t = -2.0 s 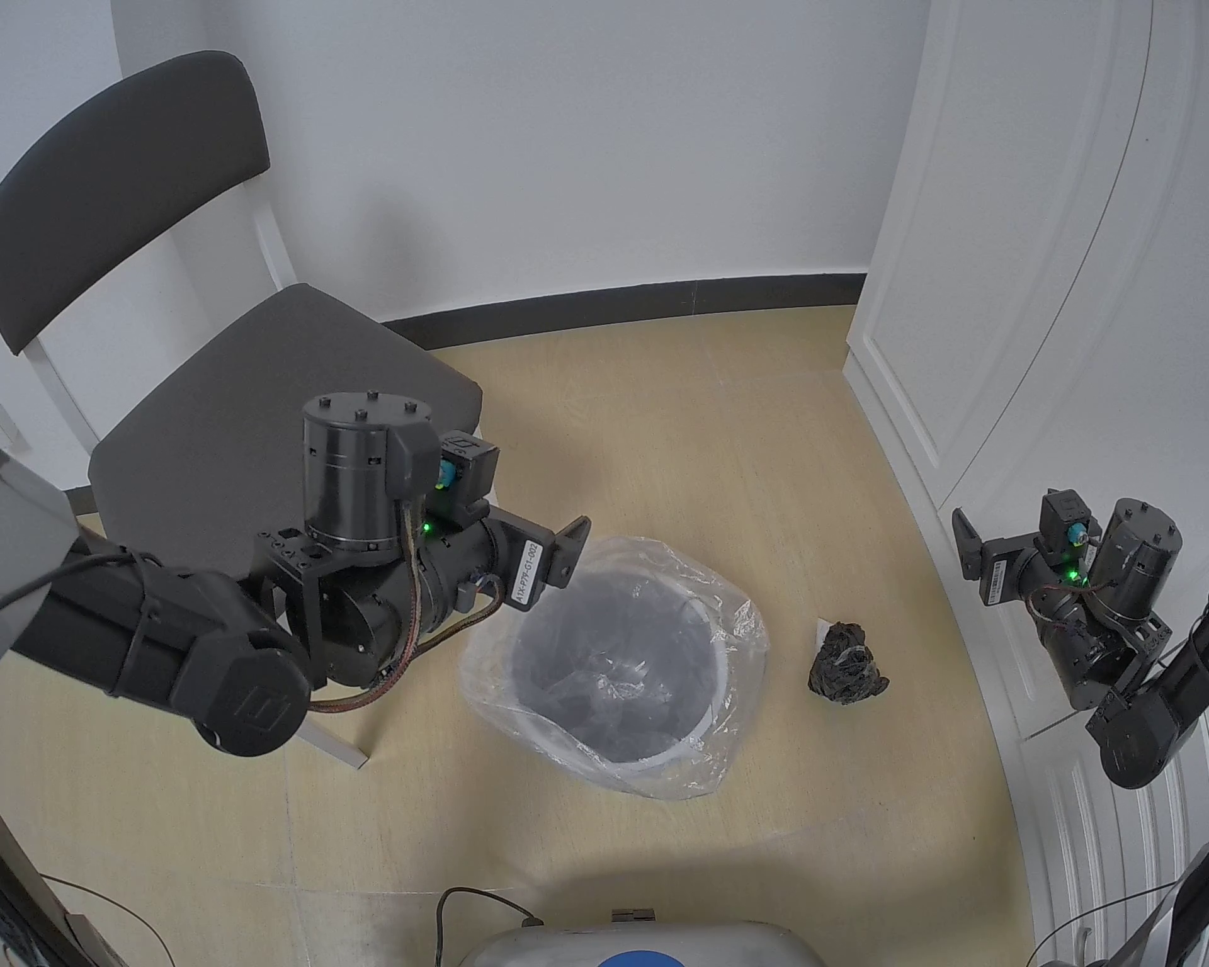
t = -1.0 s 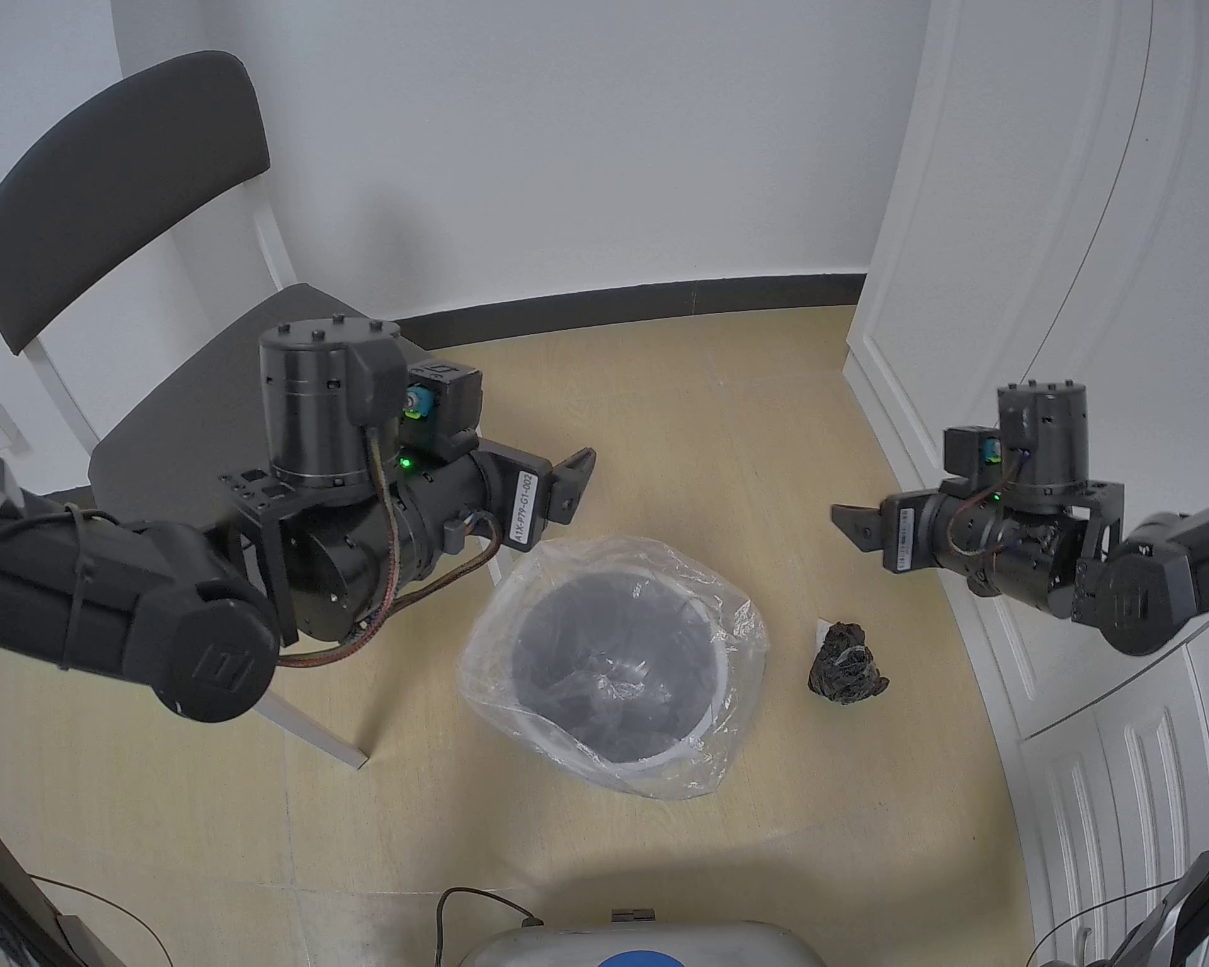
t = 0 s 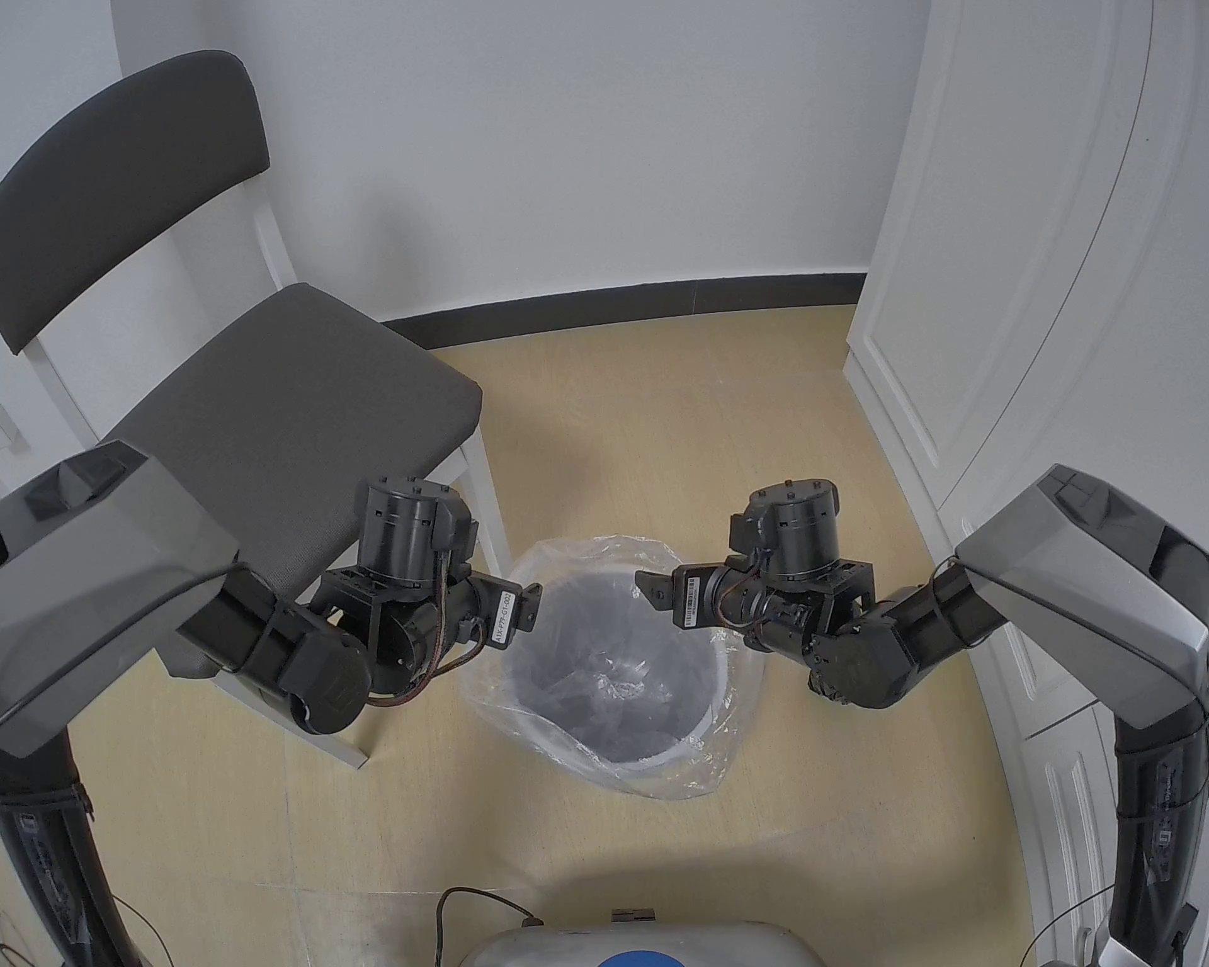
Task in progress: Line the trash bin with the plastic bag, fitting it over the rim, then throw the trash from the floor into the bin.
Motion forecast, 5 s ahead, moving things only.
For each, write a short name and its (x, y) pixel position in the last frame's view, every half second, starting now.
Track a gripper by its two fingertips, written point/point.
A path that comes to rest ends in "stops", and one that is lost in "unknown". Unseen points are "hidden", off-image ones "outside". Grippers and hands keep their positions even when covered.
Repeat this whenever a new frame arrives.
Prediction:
robot's left gripper: (437, 561)/(534, 591) (420, 584)/(507, 611) (416, 598)/(500, 624) (407, 600)/(490, 625) (401, 608)/(482, 633) (400, 610)/(484, 638) (405, 605)/(491, 637) (399, 620)/(481, 660) (398, 656)/(476, 695) (417, 650)/(492, 686) (417, 651)/(490, 685)
robot's right gripper: (643, 568)/(729, 562) (662, 560)/(743, 553) (673, 556)/(751, 551) (673, 560)/(748, 555) (678, 556)/(752, 554) (690, 577)/(768, 568) (703, 612)/(786, 592) (736, 676)/(818, 648) (736, 709)/(814, 682) (732, 688)/(806, 666) (749, 679)/(821, 661)

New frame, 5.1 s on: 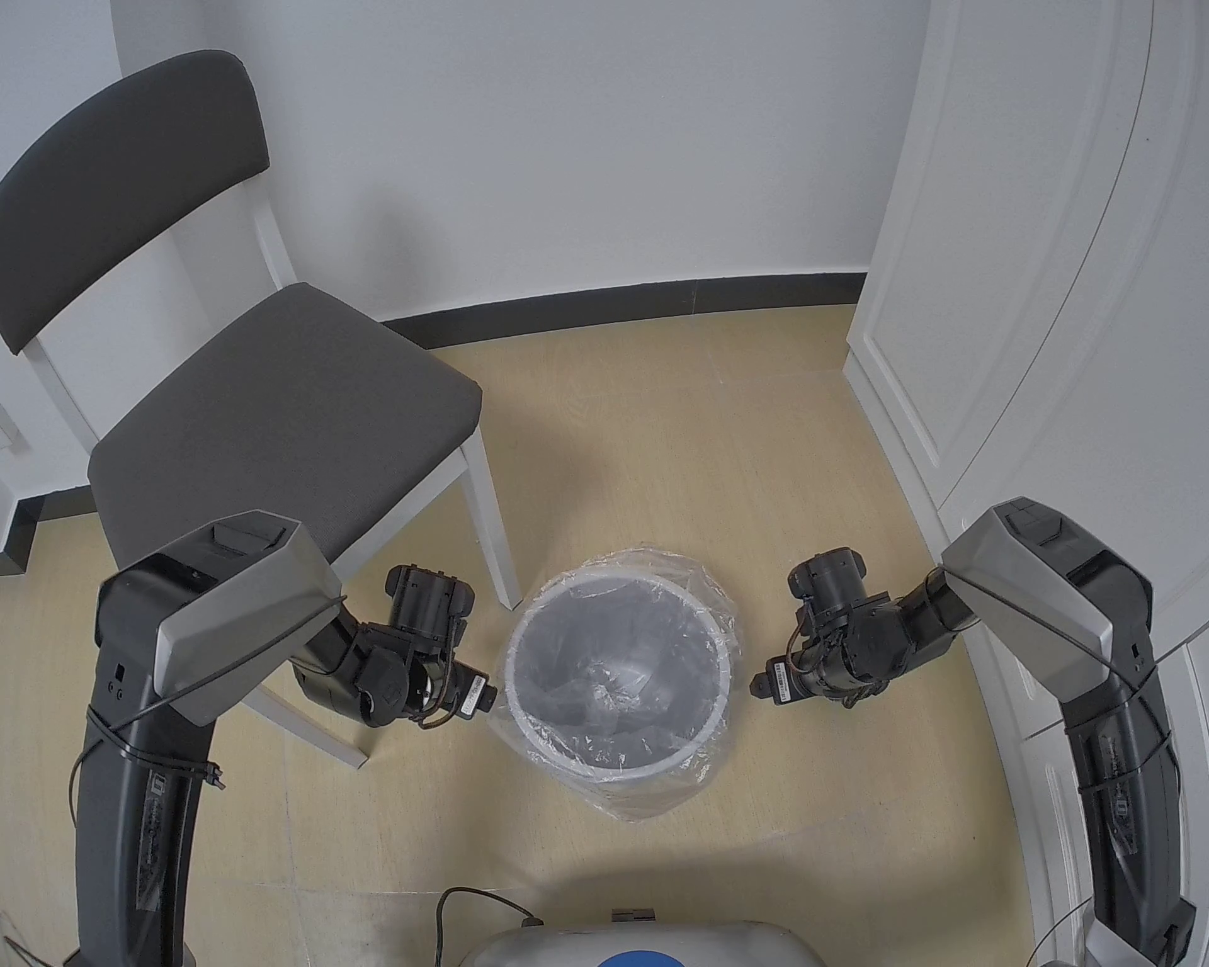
crumpled black trash: (846, 663) (846, 663) (846, 663) (846, 663) (846, 663) (846, 663) (846, 663) (845, 655) (782, 595) (688, 618) (628, 657)
robot's left gripper: (413, 656)/(487, 690) (406, 644)/(486, 680) (403, 638)/(484, 675) (405, 637)/(488, 673) (405, 638)/(490, 674) (408, 644)/(494, 681) (407, 643)/(493, 679) (407, 643)/(493, 678) (396, 630)/(488, 663) (358, 578)/(470, 616) (311, 555)/(429, 591)
robot's right gripper: (757, 682)/(830, 664) (761, 606)/(839, 596) (725, 608)/(800, 603) (727, 625)/(798, 622) (794, 615)/(867, 613) (823, 627)/(890, 628) (814, 642)/(877, 644) (842, 647)/(846, 647) (801, 548)/(806, 548) (654, 582)/(660, 580) (607, 637)/(612, 634)

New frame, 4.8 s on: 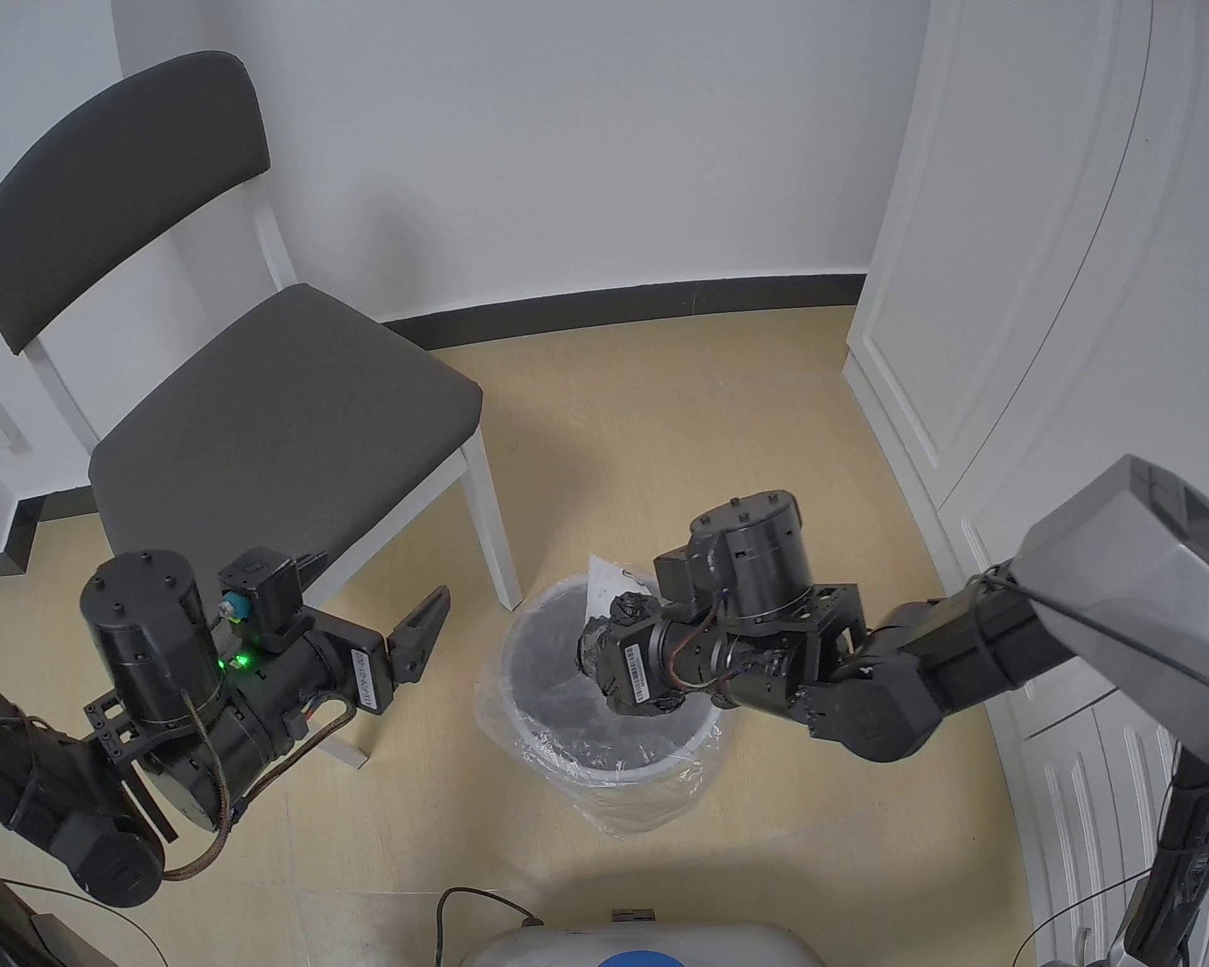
crumpled black trash: (629, 646) (625, 674) (623, 697) (619, 709) stops
robot's left gripper: (325, 560)/(442, 597) (298, 557)/(417, 596) (300, 571)/(421, 616) (297, 579)/(417, 625) (293, 576)/(413, 621) (294, 568)/(414, 612) (200, 471)/(311, 479) (73, 390)/(165, 361) outside/(65, 431) outside outside
robot's right gripper: (618, 619)/(624, 617) (609, 651)/(613, 649) (603, 678)/(608, 676) (595, 682)/(599, 680) (560, 688)/(639, 656) (585, 632)/(674, 600) (784, 446)/(889, 438) (1041, 284)/(1119, 328) outside outside outside

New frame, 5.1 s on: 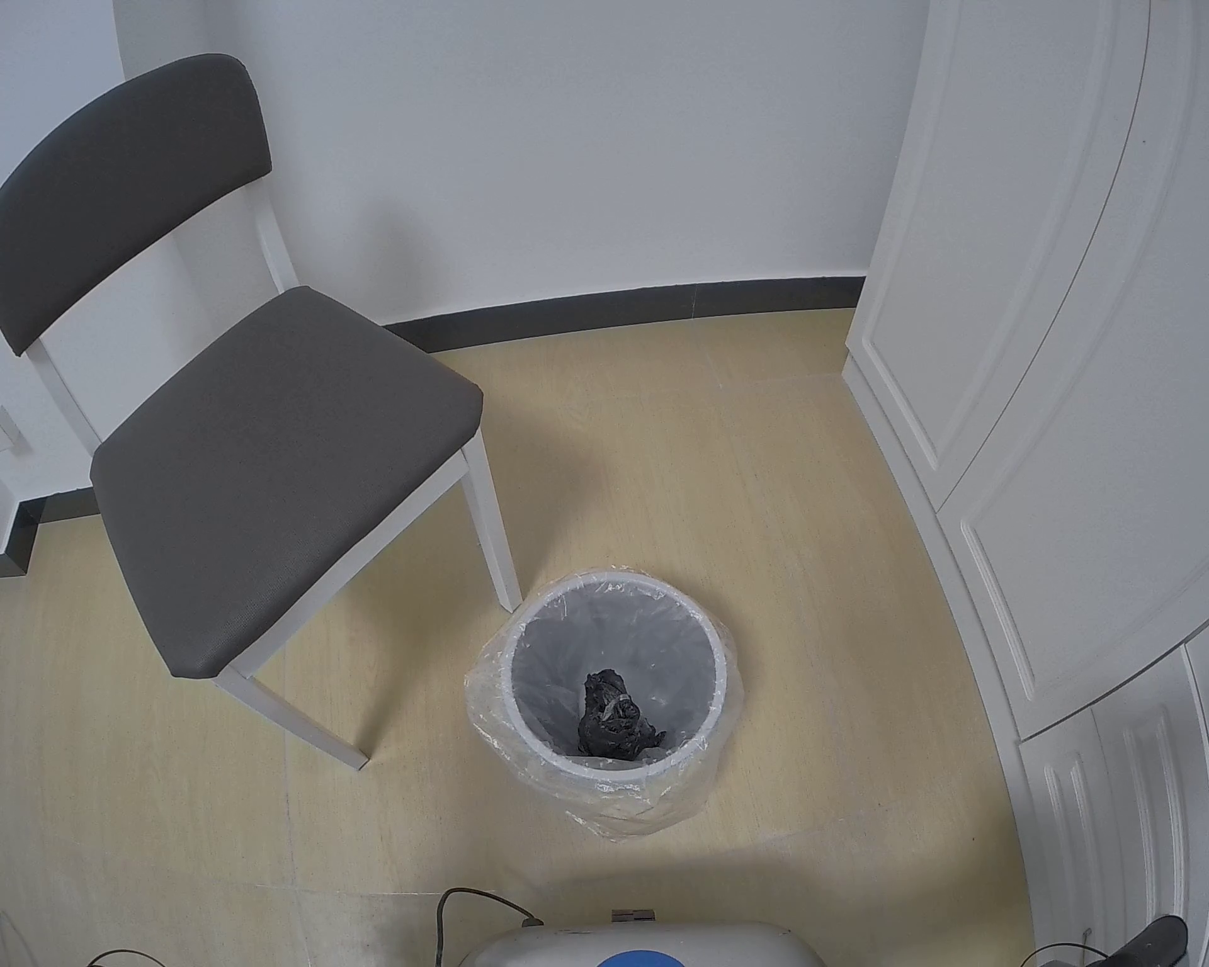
robot's left gripper: outside outside outside outside outside outside outside outside outside/(4, 749) outside/(49, 782) (8, 792)/(79, 807)
robot's right gripper: outside outside outside outside outside outside (1135, 818)/outside (1126, 828)/outside (1124, 830)/(1196, 763) (1132, 818)/(1197, 771) (1133, 818)/(1196, 774)

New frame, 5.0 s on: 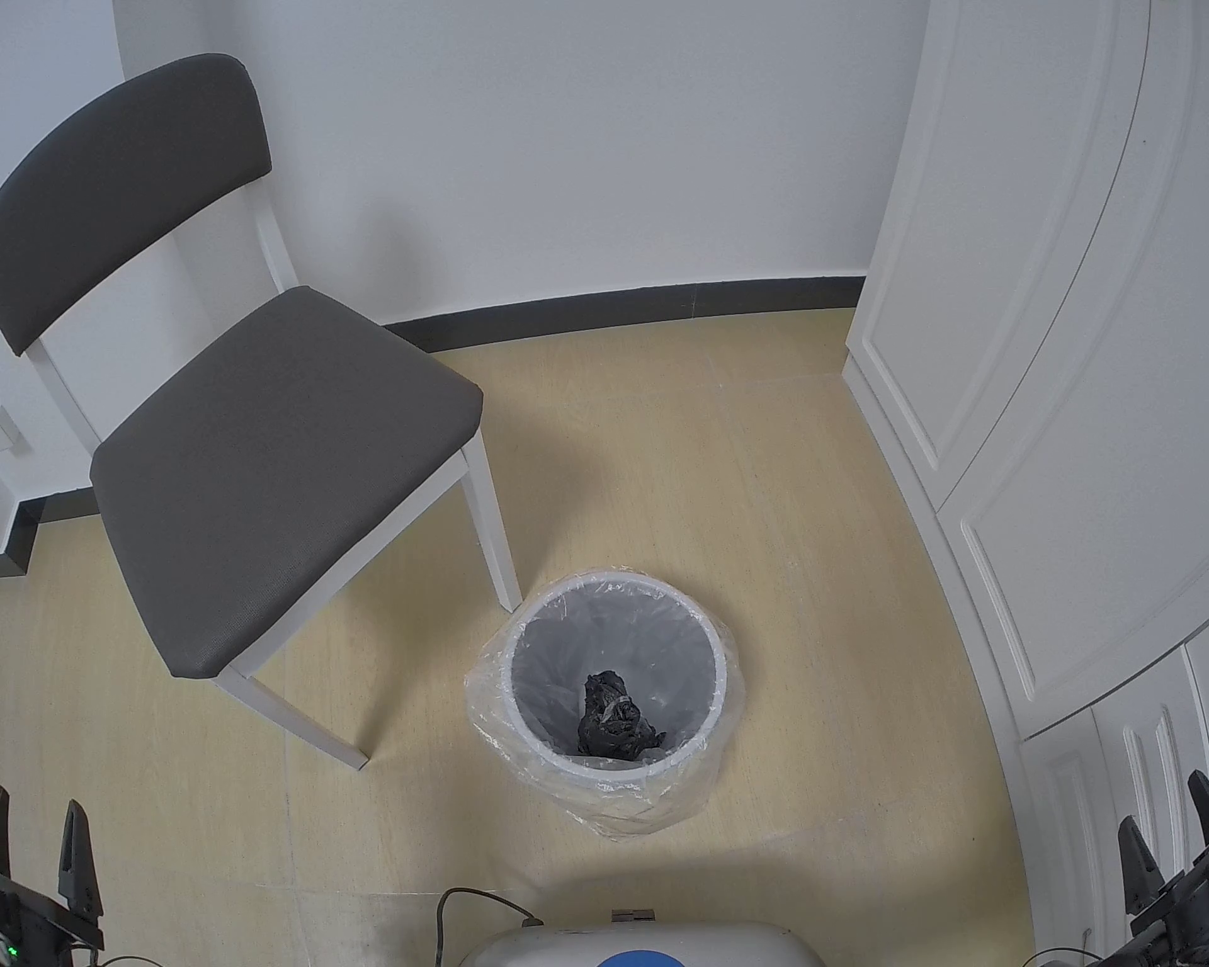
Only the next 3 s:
robot's left gripper: (8, 792)/(79, 807) (16, 793)/(89, 813) (25, 797)/(99, 821) (56, 811)/(144, 858) stops

